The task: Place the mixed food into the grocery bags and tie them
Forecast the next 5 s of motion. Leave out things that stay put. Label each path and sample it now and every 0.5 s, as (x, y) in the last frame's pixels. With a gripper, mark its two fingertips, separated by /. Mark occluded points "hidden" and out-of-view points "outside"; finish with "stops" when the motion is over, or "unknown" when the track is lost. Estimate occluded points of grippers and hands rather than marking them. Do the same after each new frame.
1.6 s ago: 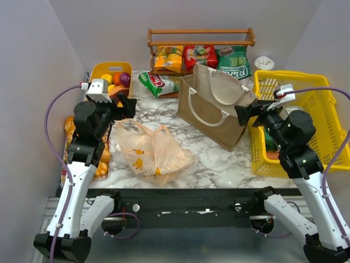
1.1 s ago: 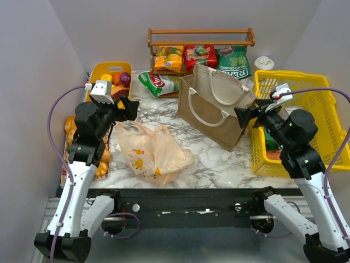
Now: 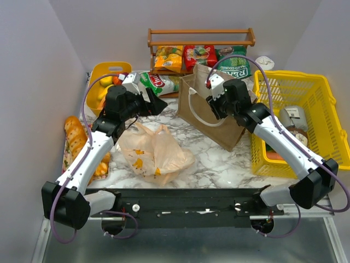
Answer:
brown tote bag: (215, 106) (191, 118) (176, 124) (175, 120) (174, 117) (170, 111) (170, 111) (167, 113) (162, 116) (158, 117) (157, 117)
banana-print plastic bag: (154, 153) (149, 167) (147, 176) (147, 176) (147, 177) (147, 178) (150, 174) (174, 146) (220, 102) (238, 108) (231, 129)
robot's left gripper: (152, 103)/(166, 103) (156, 102)/(169, 101) (159, 107)/(171, 105) (161, 108)/(172, 106) (168, 107)/(168, 107) (161, 105)/(161, 105) (161, 105)/(161, 105) (150, 104)/(150, 104) (139, 104)/(139, 104) (131, 105)/(131, 105) (130, 104)/(130, 104)
robot's right gripper: (212, 109)/(218, 105) (195, 120)/(195, 120) (180, 126)/(180, 126) (174, 127)/(174, 127) (168, 134)/(179, 119) (162, 179)/(165, 160) (168, 175)/(168, 174) (198, 104)/(198, 104) (264, 57)/(264, 57) (286, 58)/(286, 58) (222, 91)/(222, 91)

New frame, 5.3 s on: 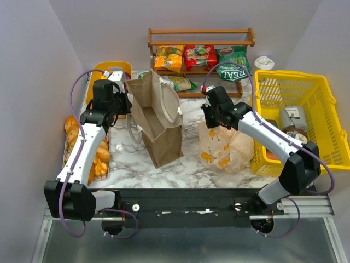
banana-print plastic bag: (226, 144) (221, 137) (211, 140) (211, 140) (211, 140) (211, 140) (211, 140) (211, 140) (211, 140) (213, 140) (215, 140)
dark green chip bag: (233, 63) (233, 63) (233, 64) (233, 64) (233, 64) (233, 69) (234, 77) (219, 87) (176, 91) (168, 102) (164, 115)
robot's right gripper: (207, 123)/(207, 123) (196, 88)/(213, 82) (227, 62)/(243, 60) (241, 65)/(256, 63) (239, 71)/(251, 68) (244, 71)/(244, 71) (249, 67)/(249, 67) (230, 73)/(230, 73) (185, 71)/(185, 71) (161, 92)/(169, 85) (178, 75)/(195, 66)

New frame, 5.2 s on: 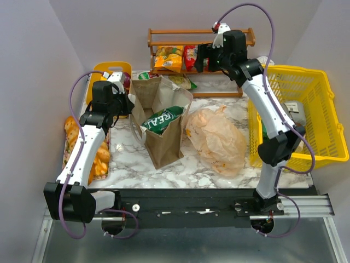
banana-print plastic bag: (216, 140) (216, 140) (216, 140) (216, 140) (216, 140) (216, 140) (216, 141) (216, 141) (216, 141) (217, 143) (220, 130)
red snack bag: (200, 58) (200, 58) (200, 58) (201, 61) (207, 73) (197, 81) (167, 97) (151, 117) stops
robot's right gripper: (194, 65)/(211, 62) (207, 61)/(222, 63) (204, 60)/(215, 62) (210, 66)/(210, 66) (214, 68)/(214, 68) (206, 70)/(206, 70) (167, 95)/(167, 95) (150, 127)/(158, 119) (175, 101)/(192, 91) (207, 135)/(224, 128) (215, 127)/(215, 127)

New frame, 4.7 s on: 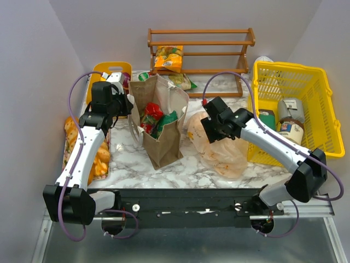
brown tote bag: (159, 119) (160, 119) (178, 123) (210, 123) (213, 115) (209, 113) (208, 114) (214, 115) (219, 118) stops
banana-print plastic bag: (218, 144) (221, 123) (237, 59) (240, 44) (240, 44) (217, 46) (194, 53) (182, 61) (171, 68) (151, 92) (139, 127)
dark green chip bag: (164, 125) (164, 125) (185, 125) hidden hidden hidden (214, 117) hidden hidden hidden hidden
red snack bag: (151, 118) (153, 117) (178, 115) hidden hidden hidden (208, 104) hidden hidden hidden hidden
robot's left gripper: (132, 105)/(132, 105) (134, 104)/(134, 104) (171, 106)/(171, 106) (218, 95)/(218, 95) (220, 82)/(220, 82) (192, 81)/(205, 87) (147, 91)/(165, 100) (145, 88)/(163, 97) (152, 92)/(152, 92) (139, 109)/(139, 109) (137, 133)/(137, 133)
robot's right gripper: (211, 139)/(221, 134) (220, 109)/(220, 109) (255, 47)/(255, 47) (255, 39)/(255, 39) (257, 37)/(257, 37) (240, 37)/(240, 37) (221, 46)/(221, 46) (213, 55)/(213, 55) (211, 56)/(211, 56) (182, 69)/(197, 66) (178, 108)/(192, 100)

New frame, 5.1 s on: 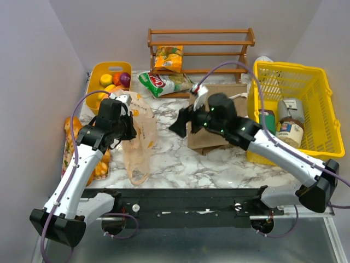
banana-print plastic bag: (137, 134) (138, 134) (138, 133) (141, 131) (156, 124) (158, 132) (160, 140) (164, 143) stops
slab of meat: (114, 98) (114, 98) (114, 98) (114, 98) (114, 98) (114, 98) (114, 98) (114, 98) (114, 98) (118, 97) (117, 83)
robot's left gripper: (136, 133)/(136, 133) (137, 133)/(137, 133) (136, 131)/(136, 131) (134, 127)/(134, 127) (121, 123)/(140, 124) (102, 94)/(123, 93) (99, 82)/(114, 81) (102, 95)/(117, 95) (103, 100)/(118, 101) (109, 99)/(111, 99) (108, 91)/(110, 91)
robot's right gripper: (170, 126)/(183, 117) (148, 160)/(159, 153) (143, 168)/(153, 165) (155, 163)/(155, 163) (184, 138)/(184, 138) stops

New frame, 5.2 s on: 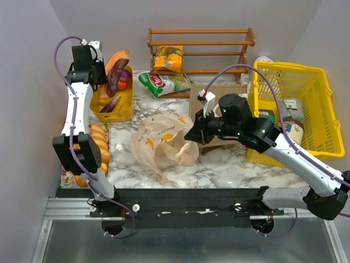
banana-print plastic bag: (164, 142) (164, 130) (165, 122) (167, 114) (167, 114) (165, 114) (165, 115) (167, 118) (167, 124) (170, 121) (170, 119)
slab of meat: (114, 75) (147, 94) (148, 116) (149, 137) (160, 141) (161, 134) (163, 127) (169, 125) (172, 128) (176, 126) (177, 125)
robot's left gripper: (104, 79)/(106, 78) (134, 97)/(136, 97) (140, 122)/(142, 123) (138, 140)/(140, 140) (152, 147)/(154, 147) (153, 136)/(155, 136) (157, 125)/(159, 125) (163, 125)/(165, 125) (155, 124)/(168, 121) (147, 134)/(162, 136) (152, 149)/(165, 151)
robot's right gripper: (185, 137)/(185, 137) (187, 116)/(187, 116) (192, 101)/(192, 101) (191, 100)/(191, 100) (191, 103)/(191, 103) (191, 112)/(191, 112) (178, 134)/(178, 134) (179, 138)/(179, 138) (181, 135)/(181, 135) (189, 117)/(189, 117) (188, 114)/(188, 114)

